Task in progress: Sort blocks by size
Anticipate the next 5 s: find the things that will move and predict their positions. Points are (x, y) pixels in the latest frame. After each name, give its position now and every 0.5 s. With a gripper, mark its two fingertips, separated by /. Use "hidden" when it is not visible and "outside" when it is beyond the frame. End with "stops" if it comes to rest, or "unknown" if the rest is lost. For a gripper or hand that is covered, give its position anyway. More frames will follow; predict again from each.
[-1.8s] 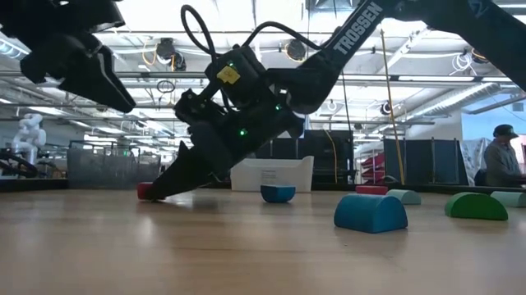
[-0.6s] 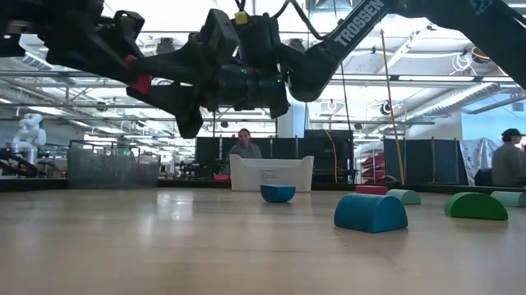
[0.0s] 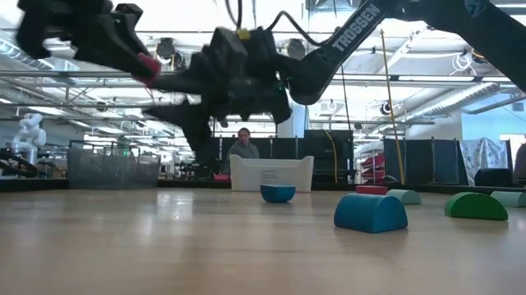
red half-round block: (146, 70) (140, 92) (135, 113) (130, 135) hidden hidden hidden hidden hidden hidden hidden
red half-round block: (372, 191) (372, 191) (372, 191) (372, 191) (372, 191) (372, 191) (372, 191) (372, 191) (372, 191) (370, 191) (331, 166)
robot's left gripper: (159, 72)/(153, 76) (152, 93)/(152, 96) (139, 114)/(142, 117) (133, 135)/(137, 137) (127, 154)/(132, 156) (124, 153)/(131, 155) (122, 149)/(128, 152) (124, 148)/(129, 151) (127, 139)/(132, 141) (134, 138)/(139, 141) (160, 117)/(165, 118)
robot's right gripper: (148, 81)/(144, 104) (168, 142)/(169, 159) (173, 154)/(176, 171) (187, 142)/(189, 158) (251, 168)/(251, 174) (335, 179)/(336, 186) (354, 173)/(360, 172) (354, 162)/(369, 167) (361, 181)/(382, 186) (366, 195)/(379, 197) (326, 169)/(333, 172)

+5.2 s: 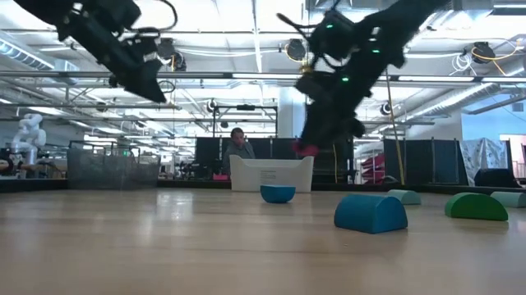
red half-round block: (306, 149) (227, 140) (188, 140) (174, 125) (172, 100) (179, 100) (179, 98) (179, 96) (180, 97) (174, 94) (151, 99)
robot's left gripper: (160, 103)/(165, 103) (143, 75)/(149, 74) (139, 70)/(145, 69) (140, 81)/(145, 80) (158, 72)/(158, 70) (166, 86)/(165, 84) (176, 103)/(173, 105) (184, 92)/(178, 98) (182, 95)/(180, 98) (177, 85)/(177, 87) (153, 94)/(157, 96)
robot's right gripper: (301, 150)/(307, 153) (212, 134)/(218, 137) (172, 140)/(178, 144) (167, 131)/(172, 136) (165, 83)/(166, 92) (183, 100)/(182, 111) (178, 89)/(177, 99) (178, 89)/(177, 99) (178, 86)/(177, 96) (182, 79)/(179, 94) (191, 102)/(191, 120)

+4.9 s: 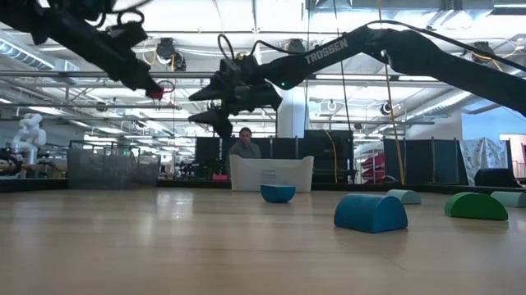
red half-round block: (155, 92) (136, 127) hidden hidden hidden hidden hidden hidden hidden hidden hidden
robot's left gripper: (157, 87)/(160, 89) (137, 125)/(142, 126) (131, 148)/(136, 149) (131, 147)/(142, 149) (132, 143)/(147, 145) (133, 142)/(148, 144) (134, 143)/(149, 144) (151, 136)/(164, 136) (180, 122)/(187, 117) (201, 99)/(201, 96) (208, 92)/(199, 85)
robot's right gripper: (189, 96)/(188, 114) (199, 123)/(200, 138) (230, 99)/(232, 107) (255, 103)/(257, 108) (289, 91)/(290, 94) (323, 109)/(324, 114) (338, 125)/(337, 131) (303, 149)/(302, 152) (288, 173)/(292, 183) (286, 167)/(301, 176) (260, 201)/(283, 198)

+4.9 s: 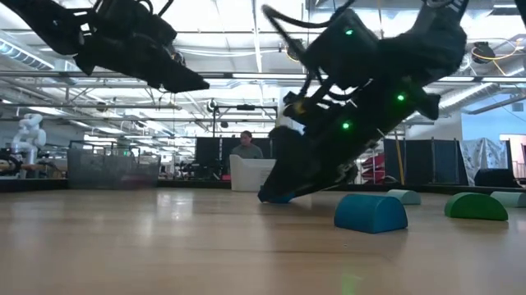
small blue half-round block: (277, 193) (256, 164) (236, 135) (221, 110) (217, 95) (214, 94) (208, 98) (194, 111) (152, 139) hidden hidden
robot's left gripper: (209, 86)/(202, 80) (213, 104)/(197, 99) (218, 104)/(190, 116) (223, 89)/(197, 108) (229, 81)/(207, 100) (225, 84)/(213, 95) (234, 87)/(231, 91) (198, 112)/(200, 115) (151, 141)/(156, 142) (135, 148)/(143, 150) (137, 148)/(145, 151)
robot's right gripper: (262, 198)/(284, 197) (266, 201)/(277, 200) (228, 158)/(236, 164) (205, 103)/(210, 116) (202, 87)/(206, 101) (202, 81)/(205, 95) (204, 77)/(210, 99) (260, 122)/(271, 131) (293, 134)/(304, 142) (351, 169)/(361, 171) (419, 171)/(425, 169)

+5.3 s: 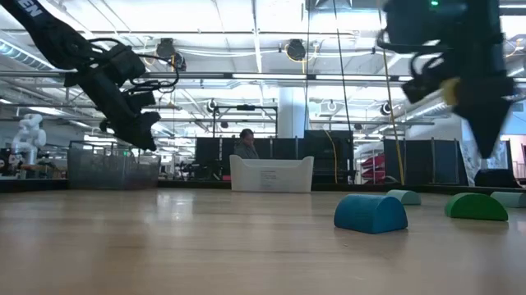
green half-round block: hidden hidden hidden hidden hidden hidden hidden (402, 136) (313, 108) (290, 93) (280, 78)
robot's left gripper: (146, 149)/(154, 150) (164, 145)/(171, 143) (182, 132)/(189, 129) (190, 126)/(196, 121) (198, 119)/(203, 114) (208, 106)/(211, 101) (222, 73)/(219, 72) (229, 55)/(221, 58) (255, 55)/(247, 63) (281, 63)/(275, 64) (283, 76)/(275, 75)
robot's right gripper: (485, 157)/(484, 151) outside outside outside outside outside outside (386, 150)/(381, 151) (302, 114)/(304, 119) (287, 110)/(289, 114) (273, 89)/(277, 95)

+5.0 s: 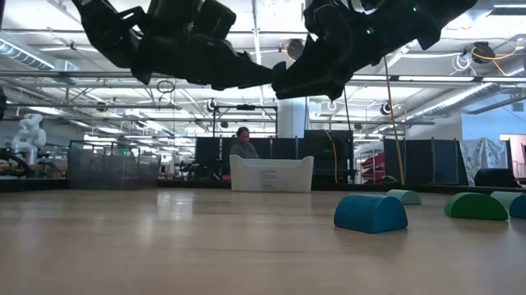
green half-round block: (280, 78) (279, 76) (279, 77) (267, 83) (240, 97) (189, 132) (154, 154) hidden hidden hidden hidden
robot's left gripper: (283, 76)/(275, 75) (283, 71)/(278, 66) (285, 72)/(283, 67) (284, 73)/(283, 69) (244, 92)/(247, 90) (189, 132)/(195, 132) (149, 154)/(157, 154) (142, 155)/(152, 155) (156, 148)/(166, 147) (183, 121)/(190, 118) (197, 110)/(202, 107)
robot's right gripper: (273, 89)/(277, 95) (272, 87)/(275, 93) (273, 89)/(276, 94) (272, 88)/(278, 95) (309, 133)/(319, 136) (340, 148)/(348, 148) (351, 153)/(359, 150) (353, 157)/(356, 153) (403, 155)/(404, 152) (505, 154)/(483, 150) outside/(485, 156)

